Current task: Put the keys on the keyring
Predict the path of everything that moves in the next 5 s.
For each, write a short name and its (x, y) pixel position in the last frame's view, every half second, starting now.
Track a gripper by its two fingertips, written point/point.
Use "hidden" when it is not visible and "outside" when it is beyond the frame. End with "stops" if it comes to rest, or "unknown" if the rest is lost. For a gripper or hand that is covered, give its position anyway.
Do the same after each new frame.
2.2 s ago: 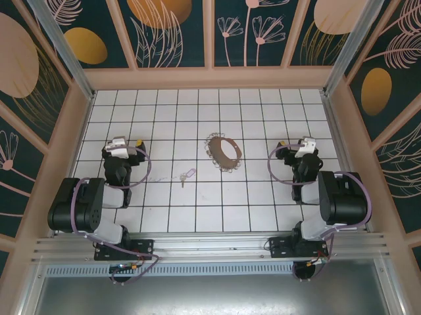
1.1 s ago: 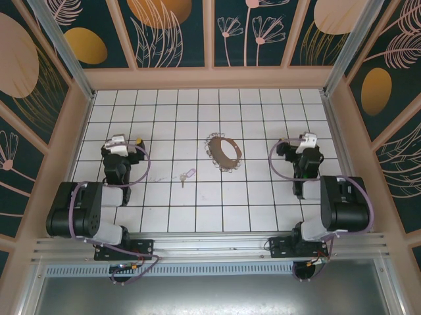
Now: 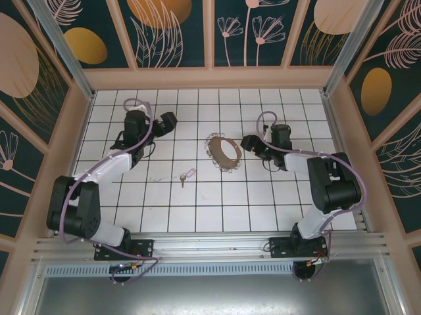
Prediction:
robot's left gripper: (155, 125)/(172, 117) (195, 119)/(213, 119) (194, 114)/(214, 118) (212, 113)/(225, 119) (221, 130)/(231, 135) (220, 133)/(227, 137) (220, 133)/(227, 137) (219, 133)/(226, 137) (219, 133)/(226, 137) (219, 135)/(224, 139) (221, 136)/(222, 136)
robot's right gripper: (242, 142)/(253, 148) (244, 147)/(254, 154) (263, 136)/(279, 146) (264, 141)/(275, 148) (261, 145)/(271, 152) stops

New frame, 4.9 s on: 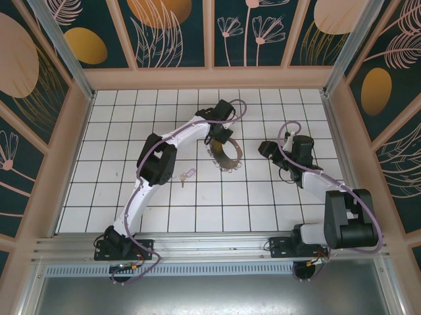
metal keyring plate with small rings: (224, 152) (222, 141) (227, 135) (233, 133) (233, 137) (233, 141) (234, 143) (236, 144) (234, 141) (234, 136) (240, 124)
robot's left gripper: (221, 137)/(222, 137) (215, 128)/(216, 128) (218, 108)/(219, 109) (228, 118)/(229, 118) (234, 124)/(235, 124) (230, 124)/(230, 124) (232, 125)/(232, 125) (232, 125)/(232, 126) (232, 124)/(232, 124) (216, 102)/(225, 116) (212, 81)/(223, 92)
robot's right gripper: (260, 146)/(271, 153) (263, 136)/(275, 143) (258, 114)/(268, 120) (255, 113)/(262, 113) (251, 116)/(256, 113) (244, 123)/(248, 118) (236, 121)/(239, 116) (235, 123)/(237, 119) (236, 123)/(236, 123) (241, 116)/(241, 116) (247, 100)/(247, 100)

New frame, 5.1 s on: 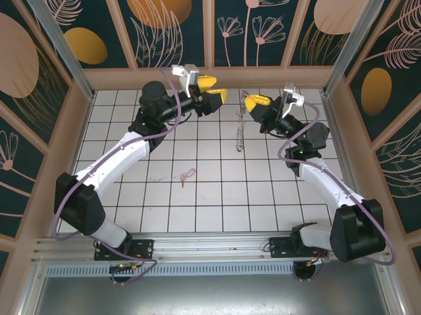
metal keyring plate with small rings: (241, 121) (239, 114) (237, 114) (236, 116) (232, 115) (233, 118) (234, 118) (236, 119) (236, 123) (237, 128) (237, 132)
robot's left gripper: (215, 80)/(225, 91) (225, 83)/(227, 91) (230, 89)/(230, 94) (231, 90)/(231, 95) (234, 91)/(234, 96) (235, 90)/(235, 94) (236, 90)/(236, 91) (236, 92)/(236, 92) (238, 97)/(238, 97) (237, 100)/(237, 100) (238, 111)/(238, 112)
robot's right gripper: (247, 98)/(247, 98) (246, 91)/(246, 91) (245, 90)/(245, 90) (241, 92)/(241, 92) (239, 93)/(239, 93) (239, 93)/(239, 93) (239, 92)/(239, 90) (243, 89)/(249, 88) (254, 79)/(260, 81) (254, 77)/(260, 79) (262, 100)/(267, 100)

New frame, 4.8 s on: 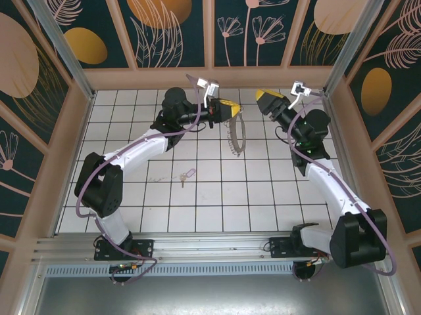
metal keyring plate with small rings: (237, 131) (236, 133) (236, 136) (236, 138) (236, 138) (236, 138) (239, 135) (244, 125) (245, 118) (241, 113) (239, 113)
robot's left gripper: (238, 107)/(238, 107) (238, 112)/(238, 112) (237, 116)/(237, 116) (238, 115)/(238, 115) (238, 115)/(238, 115) (238, 115)/(238, 115) (237, 104)/(239, 111) (224, 82)/(230, 91) (231, 87)/(232, 91) (237, 90)/(238, 93) (239, 88)/(239, 91)
robot's right gripper: (258, 90)/(265, 91) (255, 111)/(257, 108) (246, 117)/(247, 113) (243, 117)/(245, 114) (241, 118)/(242, 115) (241, 117)/(241, 116) (242, 113)/(242, 113) (248, 104)/(248, 104) (251, 97)/(251, 97) (248, 92)/(248, 92) (245, 92)/(245, 92)

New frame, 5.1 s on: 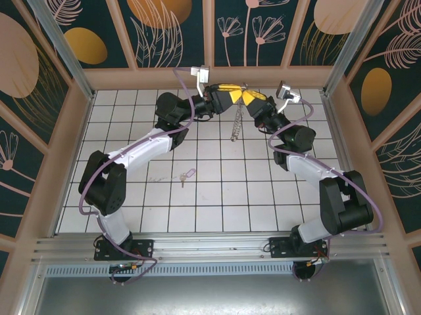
metal keyring plate with small rings: (239, 113) (238, 114) (240, 118) (239, 120) (237, 122) (237, 126) (243, 125) (242, 127) (240, 125) (239, 120) (239, 116)
robot's left gripper: (240, 89)/(240, 92) (241, 89)/(241, 90) (242, 91)/(242, 92) (240, 94)/(240, 95) (236, 100)/(236, 100) (240, 101)/(240, 101) (244, 102)/(244, 102) (244, 103)/(244, 104) (243, 99)/(243, 99) (240, 91)/(240, 91) (240, 90)/(240, 90)
robot's right gripper: (245, 92)/(245, 92) (245, 92)/(245, 92) (256, 93)/(256, 89) (266, 103)/(268, 98) (260, 110)/(261, 107) (249, 111)/(250, 108) (247, 111)/(248, 108) (248, 109)/(248, 106) (251, 104)/(252, 100) (252, 96)/(252, 93) (248, 93)/(247, 90)

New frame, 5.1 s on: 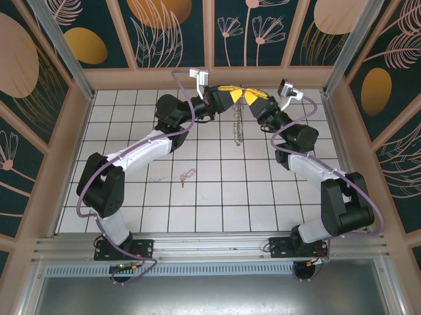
robot's left gripper: (240, 90)/(240, 91) (240, 90)/(240, 90) (230, 81)/(233, 89) (231, 85)/(231, 87) (233, 89)/(233, 90) (233, 89)/(232, 91) (235, 89)/(234, 91) (236, 88)/(235, 91) (236, 88)/(237, 90) (237, 89)/(237, 89) (240, 99)/(240, 99)
robot's right gripper: (247, 92)/(247, 90) (246, 89)/(246, 89) (246, 85)/(246, 85) (245, 85)/(245, 85) (244, 85)/(244, 85) (245, 85)/(245, 85) (244, 85)/(244, 85) (242, 87)/(242, 87) (242, 89)/(242, 89) (243, 89)/(243, 87) (265, 96)/(267, 92)

